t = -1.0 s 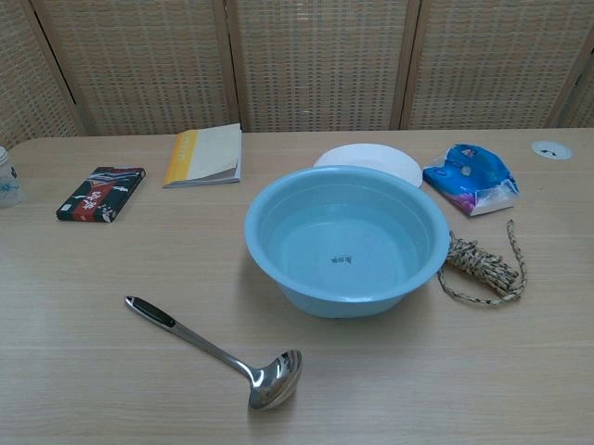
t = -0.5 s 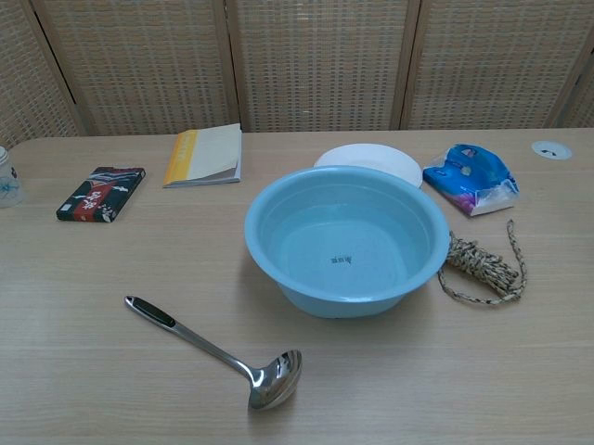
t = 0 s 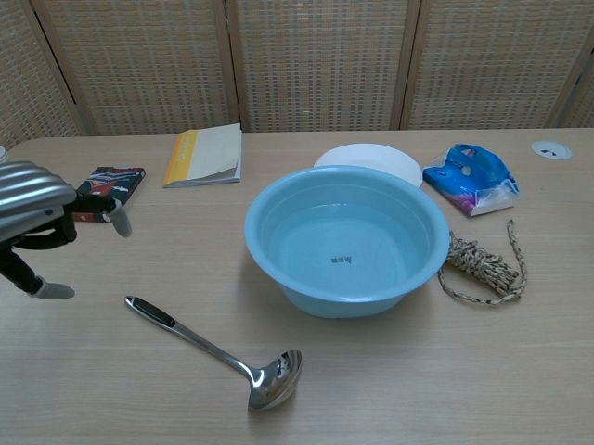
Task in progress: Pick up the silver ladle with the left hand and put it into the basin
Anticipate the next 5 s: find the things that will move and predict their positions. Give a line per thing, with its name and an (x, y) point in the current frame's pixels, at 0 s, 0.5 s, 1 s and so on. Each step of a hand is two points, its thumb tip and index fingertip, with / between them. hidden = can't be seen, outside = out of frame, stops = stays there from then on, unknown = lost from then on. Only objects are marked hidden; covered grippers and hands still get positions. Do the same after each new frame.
silver ladle: (223, 356) (223, 356) (223, 356) (223, 356) (223, 356) (220, 360) (211, 348) (222, 294) (254, 218) (296, 201) (323, 207)
five-fingered robot hand: (72, 293)/(126, 235) (116, 310)/(147, 282) (145, 322)/(169, 305) (160, 330)/(184, 313) (165, 333)/(185, 319) (166, 327)/(179, 317) (149, 305)/(162, 295) (154, 250)/(168, 240) (183, 184)/(197, 175) (233, 165)/(243, 157) (268, 168)/(277, 162)

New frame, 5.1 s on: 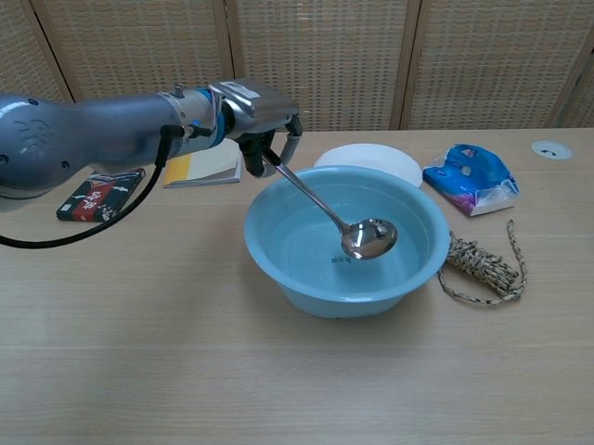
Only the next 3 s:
silver ladle: (328, 209) (333, 217) (337, 222) (340, 219) (339, 213) (336, 198) (332, 188)
five-fingered robot hand: (275, 170)/(283, 163) (284, 175)/(293, 169) (292, 177)/(300, 171) (293, 175)/(302, 169) (288, 170)/(298, 164) (281, 154)/(291, 147) (274, 143)/(284, 136)

